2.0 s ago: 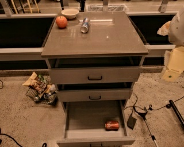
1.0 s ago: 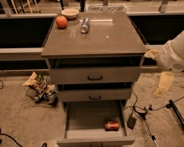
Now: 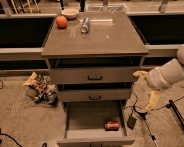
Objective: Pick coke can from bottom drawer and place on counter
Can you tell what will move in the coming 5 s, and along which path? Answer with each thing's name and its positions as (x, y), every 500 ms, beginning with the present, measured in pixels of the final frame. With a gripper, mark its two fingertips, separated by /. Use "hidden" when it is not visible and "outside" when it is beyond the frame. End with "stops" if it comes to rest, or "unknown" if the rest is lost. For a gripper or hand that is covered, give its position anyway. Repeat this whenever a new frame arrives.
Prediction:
robot gripper: (133, 74)/(145, 111) (129, 83)/(138, 117) (125, 93)/(135, 124) (123, 100)/(134, 130) (122, 104)/(133, 133) (121, 107)/(131, 135) (122, 112)/(128, 138) (122, 113)/(127, 138) (119, 112)/(123, 136) (116, 111)/(120, 134) (114, 111)/(117, 132)

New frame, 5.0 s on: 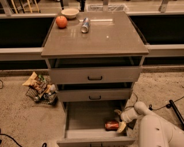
red coke can: (112, 125) (112, 125) (112, 125) (112, 124) (112, 123) (114, 122) (114, 121) (116, 117) (116, 118) (115, 118) (114, 117)
robot gripper: (114, 111)/(117, 132) (113, 112)/(116, 133) (110, 115)/(112, 132) (109, 119)/(110, 128) (110, 118)/(111, 127) (111, 117)/(113, 126) (111, 117)/(112, 126) (113, 113)/(115, 123) (113, 113)/(115, 123) (112, 114)/(114, 124) (111, 112)/(114, 123)

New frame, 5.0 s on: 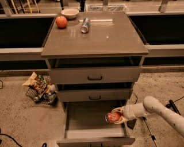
red coke can: (114, 117) (115, 115) (116, 115) (118, 112) (125, 105) (129, 101) (132, 96) (132, 89) (134, 77) (133, 66) (129, 55)
robot gripper: (111, 112)/(114, 123) (111, 110)/(114, 122) (112, 109)/(115, 121) (115, 106)/(119, 119) (121, 99)/(126, 113) (124, 95)/(130, 109) (128, 90)/(134, 105) (127, 83)/(133, 97) (128, 71)/(135, 85) (128, 59)/(134, 74) (124, 48)/(131, 63)

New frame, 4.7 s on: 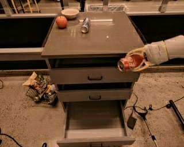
red coke can: (131, 63) (129, 51) (126, 45) (124, 42) (122, 33) (122, 32) (119, 32) (117, 34) (116, 36) stops
robot gripper: (126, 56)/(133, 71) (123, 45)/(130, 59) (121, 39)/(126, 53) (119, 35)/(123, 50) (118, 25)/(121, 41) (118, 24)/(121, 40) (117, 25)/(118, 39) (115, 26)/(115, 40) (114, 29)/(114, 41) stops

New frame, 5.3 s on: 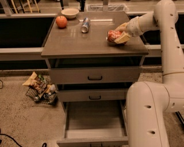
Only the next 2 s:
red coke can: (117, 37) (118, 37) (117, 36) (116, 33) (116, 33)
robot gripper: (114, 30)/(114, 42) (116, 28)/(115, 42) (119, 24)/(116, 44) (126, 14)/(122, 43) (136, 0)/(129, 34)

